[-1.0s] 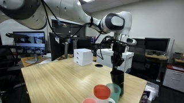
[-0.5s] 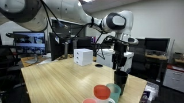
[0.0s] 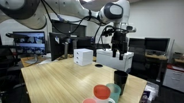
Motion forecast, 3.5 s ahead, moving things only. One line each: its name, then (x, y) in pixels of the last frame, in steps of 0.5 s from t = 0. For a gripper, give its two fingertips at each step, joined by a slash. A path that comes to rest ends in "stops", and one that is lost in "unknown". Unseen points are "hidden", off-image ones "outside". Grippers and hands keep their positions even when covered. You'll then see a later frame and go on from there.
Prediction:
gripper: (121, 60)/(115, 58) (105, 51)/(101, 50) (93, 50)/(90, 49) (94, 50)/(90, 49) (88, 52)/(84, 51) (71, 56)/(68, 54) (66, 56)/(63, 55) (66, 56)/(63, 55)

